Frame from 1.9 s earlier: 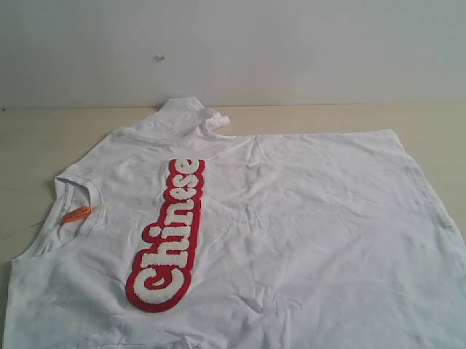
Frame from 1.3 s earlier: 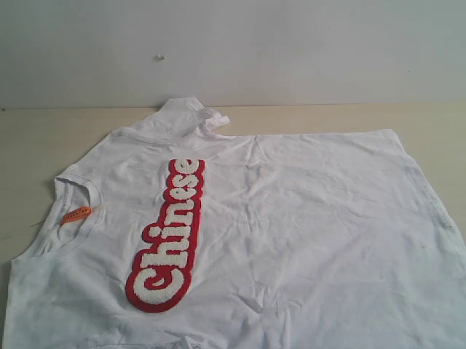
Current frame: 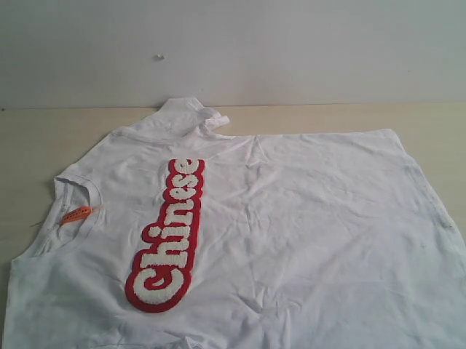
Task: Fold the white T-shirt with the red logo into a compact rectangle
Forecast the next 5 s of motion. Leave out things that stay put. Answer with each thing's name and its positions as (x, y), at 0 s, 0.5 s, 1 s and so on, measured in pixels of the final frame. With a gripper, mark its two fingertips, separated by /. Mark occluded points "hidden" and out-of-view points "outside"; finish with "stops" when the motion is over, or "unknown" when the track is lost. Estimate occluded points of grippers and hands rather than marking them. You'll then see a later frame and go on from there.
robot's left gripper: outside outside (43, 166)/(43, 166) (63, 181)/(58, 237) (51, 193)/(38, 238) (58, 165)/(46, 227) (68, 182)/(51, 240) (53, 193)/(33, 246) (51, 207)/(31, 258) (68, 202)/(48, 251) (68, 205)/(49, 254)
robot's right gripper: outside outside (428, 119)/(428, 119) (437, 212)/(439, 161) (456, 204)/(454, 155) (437, 171)/(446, 112) (414, 205)/(412, 153) (437, 202)/(428, 161) (430, 218)/(421, 175) (443, 220)/(436, 179) (446, 211)/(439, 167)

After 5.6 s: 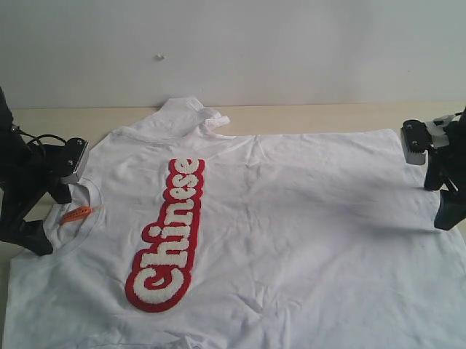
robot's left gripper: (68, 205)/(49, 253) (68, 204)/(49, 253) (70, 203)/(53, 251) (70, 202)/(54, 251) (70, 202)/(54, 251) (70, 202)/(54, 251) (71, 202)/(55, 250) (71, 201)/(55, 250) (71, 201)/(56, 249) (72, 203)/(57, 251) (68, 199)/(65, 244)
robot's right gripper: (440, 228)/(431, 191) (457, 235)/(443, 197) (442, 229)/(427, 191) (428, 225)/(418, 187) (426, 224)/(416, 186) (396, 217)/(396, 182) (434, 226)/(420, 187) (413, 222)/(408, 186) (421, 213)/(418, 196) (422, 209)/(422, 201) (423, 209)/(422, 201)

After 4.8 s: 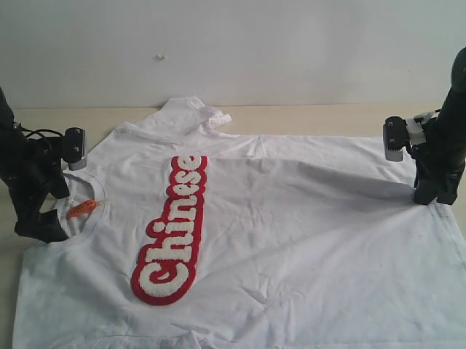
white T-shirt with red logo: (240, 241) (241, 240) (240, 237) (237, 236) (222, 209) (205, 169) (201, 136) (204, 121) (210, 122) (206, 160) (203, 183)
robot's left gripper: (68, 201)/(64, 246) (68, 198)/(67, 242) (66, 217)/(66, 220) (59, 217)/(59, 220) (39, 152)/(38, 155) outside outside outside outside outside (42, 123)/(43, 126)
robot's right gripper: (423, 209)/(422, 201) (423, 209)/(422, 201) (425, 206)/(425, 205) (431, 204)/(431, 202) (437, 122)/(438, 120) outside outside outside outside (420, 97)/(421, 96) (389, 97)/(390, 96)

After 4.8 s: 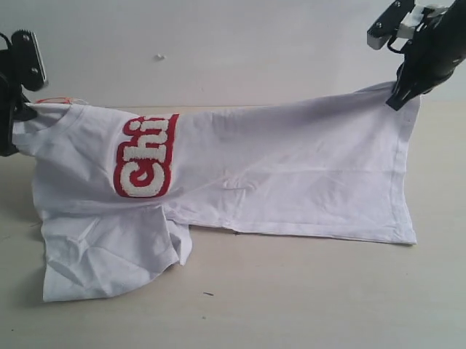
white T-shirt with red logo: (204, 182) (202, 185) (202, 185) (202, 186) (202, 187) (206, 184) (209, 182) (213, 179) (205, 183) (199, 185) (196, 184)
robot's left gripper: (32, 113)/(33, 116) (47, 126)/(48, 129) (42, 109)/(54, 139) (36, 91)/(56, 140) (39, 103)/(59, 151) (39, 105)/(59, 153) (40, 107)/(59, 155) (44, 122)/(60, 170) (38, 106)/(56, 155) (9, 54)/(43, 105) (21, 91)/(57, 121)
robot's right gripper: (400, 94)/(401, 92) (379, 108)/(380, 107) (373, 114)/(377, 108) (366, 114)/(383, 92) (366, 110)/(383, 90) (355, 111)/(391, 75) (336, 94)/(373, 69) (362, 55)/(404, 53) (362, 48)/(402, 50) (362, 63)/(400, 62) (361, 64)/(400, 63)

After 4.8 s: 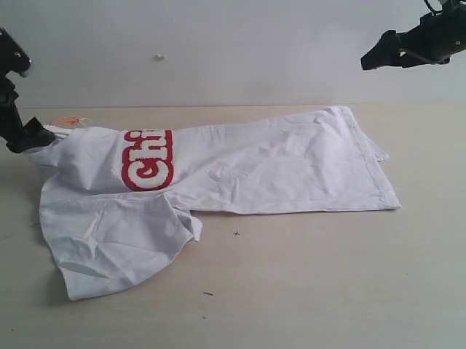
white T-shirt with red logo: (197, 185) (195, 184) (195, 184) (197, 185) (197, 185) (197, 185) (197, 185) (197, 185) (197, 185) (197, 188) (203, 207)
robot's left gripper: (17, 99)/(52, 140) (20, 115)/(56, 133) (35, 112)/(57, 109) (23, 101)/(43, 92) (11, 68)/(31, 75) (33, 82)/(53, 88) (44, 87)/(45, 87) (102, 152)/(102, 152) (122, 194)/(123, 194) (111, 205)/(112, 206) (110, 208)/(110, 208)
robot's right gripper: (362, 64)/(400, 63) (361, 65)/(399, 64) (361, 65)/(398, 65) (360, 66)/(398, 66) (352, 70)/(385, 71) (363, 80)/(381, 79) (370, 80)/(371, 80) (394, 124)/(395, 124) (338, 143)/(338, 143) (352, 180)/(353, 180) (360, 214)/(361, 214)

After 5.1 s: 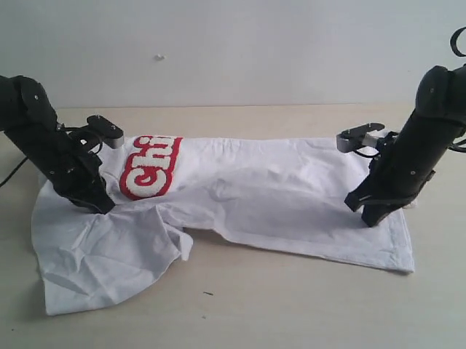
white T-shirt with red logo: (205, 212) (205, 222) (205, 228) stops
robot's left gripper: (106, 213)/(107, 213) (102, 187)/(103, 187) (128, 148)/(128, 148) (119, 119)/(119, 120) (120, 118)/(120, 118) (121, 122)/(122, 122) (122, 124)/(123, 125) stops
robot's right gripper: (368, 225)/(368, 225) (379, 168)/(386, 166) (396, 154)/(419, 167) (381, 166)/(399, 178) (373, 156)/(379, 161) (379, 144)/(383, 147) (383, 123)/(386, 126) (372, 158)/(388, 164) (385, 142)/(401, 147) (378, 163)/(394, 168) (377, 150)/(377, 150)

